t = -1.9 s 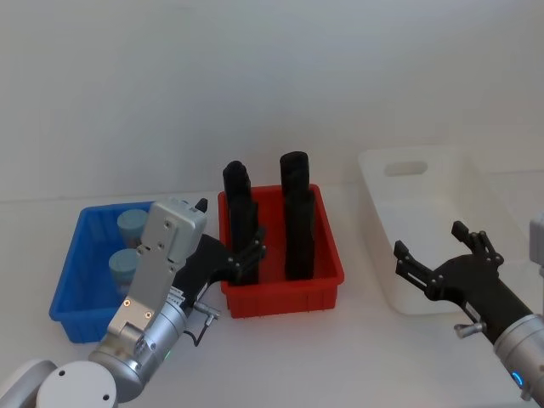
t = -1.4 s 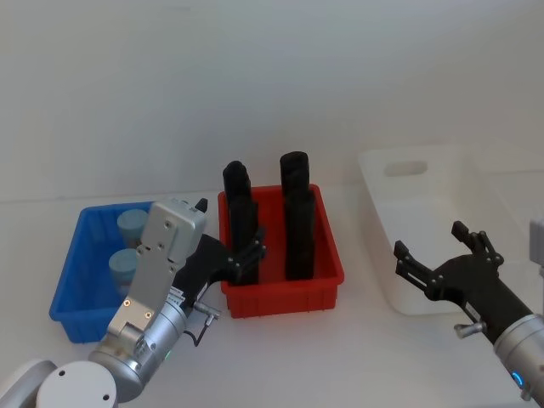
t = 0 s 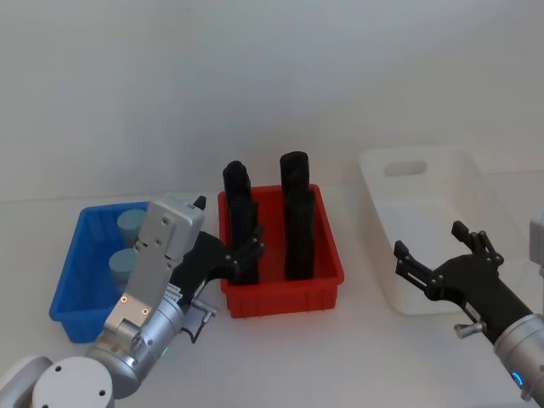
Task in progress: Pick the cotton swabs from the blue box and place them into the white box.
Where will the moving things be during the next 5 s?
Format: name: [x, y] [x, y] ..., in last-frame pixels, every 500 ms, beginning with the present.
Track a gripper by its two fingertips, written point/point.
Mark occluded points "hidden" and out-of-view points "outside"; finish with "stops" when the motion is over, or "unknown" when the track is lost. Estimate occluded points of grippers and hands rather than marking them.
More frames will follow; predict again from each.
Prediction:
cotton swab jar with blue lid: [129, 276] hidden hidden [129, 276] [129, 276] [129, 276] [129, 276] [128, 276] [128, 256] [142, 226] [175, 219]
robot's left gripper: [202, 205]/[257, 231] [183, 199]/[237, 223] [152, 203]/[205, 220] [124, 219]/[176, 231] [104, 239]/[154, 248] [98, 248]/[148, 255] [99, 253]/[146, 258] [108, 258]/[140, 260] [108, 236]/[141, 240] [121, 199]/[155, 208] [155, 187]/[188, 202]

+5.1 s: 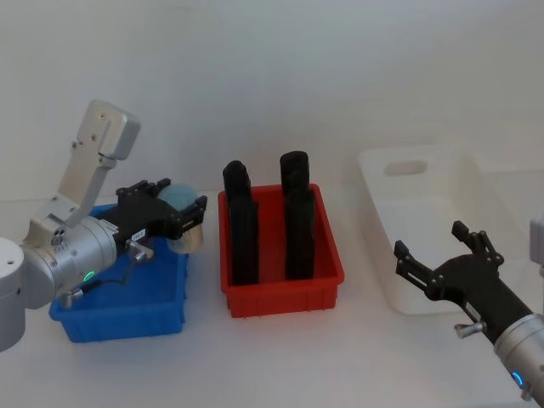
cotton swab jar with blue lid: [182, 218] [230, 235] [242, 241] [254, 246] [259, 249] [259, 249] [259, 249] [259, 250] [255, 249] [269, 246] [296, 240]
robot's left gripper: [164, 188]/[196, 204] [218, 202]/[248, 222] [242, 210]/[270, 231] [249, 214]/[277, 235] [251, 214]/[279, 236] [252, 214]/[279, 236] [252, 215]/[279, 236] [252, 214]/[279, 236] [247, 211]/[284, 240] stops
robot's right gripper: [398, 246]/[453, 227] [398, 246]/[453, 227] [394, 248]/[449, 227] [361, 260]/[411, 230] [311, 281]/[353, 240] [270, 295]/[306, 249] [249, 291]/[282, 246] [234, 277]/[262, 241] [231, 268]/[254, 240] [239, 266]/[262, 239] [271, 258]/[296, 233]

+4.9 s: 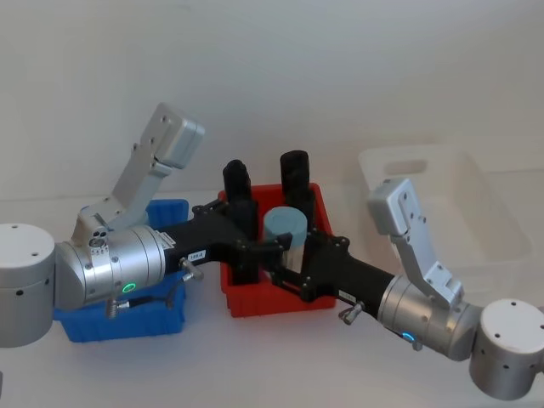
cotton swab jar with blue lid: [285, 243] [343, 228] [397, 212] [419, 221] [441, 231] [449, 247] [454, 264] stops
robot's left gripper: [244, 210]/[286, 242] [244, 210]/[286, 242] [244, 210]/[286, 242] [244, 210]/[286, 242] [244, 210]/[286, 242] [244, 210]/[286, 242] [244, 210]/[286, 242] [244, 210]/[286, 242] [238, 208]/[281, 241] [226, 206]/[274, 237] [212, 206]/[265, 234]
robot's right gripper: [265, 260]/[289, 234] [316, 242]/[343, 221] [375, 221]/[405, 206] [424, 204]/[456, 195] [433, 207]/[465, 201] [426, 210]/[473, 199] [429, 192]/[478, 181] [433, 182]/[483, 169] [428, 194]/[479, 180] [417, 214]/[469, 197] [405, 234]/[459, 216]

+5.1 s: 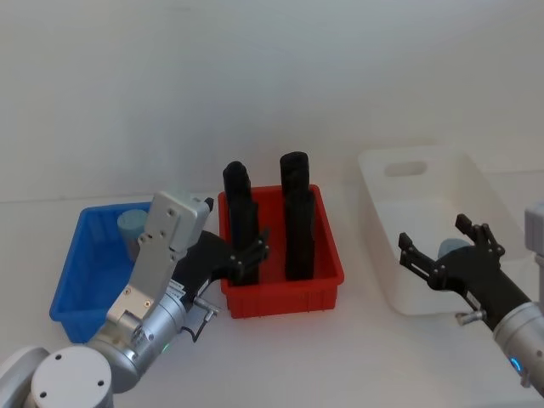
black roll of bags: [299, 235] [299, 235] [299, 235] [299, 235] [299, 235] [299, 235] [299, 235] [299, 235] [299, 231] [298, 220] [302, 195]
robot's right gripper: [402, 239]/[457, 220] [398, 247]/[453, 227] [397, 246]/[451, 226] [385, 239]/[436, 218] [356, 235]/[401, 210] [322, 233]/[362, 206] [296, 235]/[332, 208] [276, 234]/[309, 208] [274, 225]/[299, 207] [280, 211]/[297, 199] [287, 178]/[303, 168]

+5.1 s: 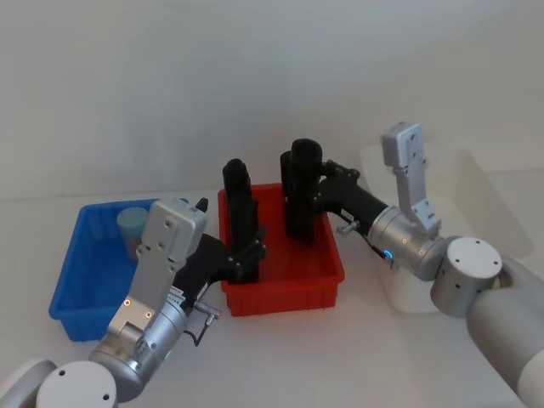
black roll of bags: [303, 188] [323, 165] [360, 154] [391, 176] [423, 199] [448, 217] [446, 221] [444, 224] [434, 233] [417, 245] [413, 246]
robot's right gripper: [290, 172]/[306, 162] [311, 144]/[328, 135] [348, 133]/[368, 127] [401, 143]/[422, 139] [434, 174]/[456, 171] [430, 197]/[463, 192] [420, 202]/[473, 194] [419, 191]/[473, 182] [414, 177]/[468, 167] [411, 150]/[466, 140] [412, 136]/[468, 125]

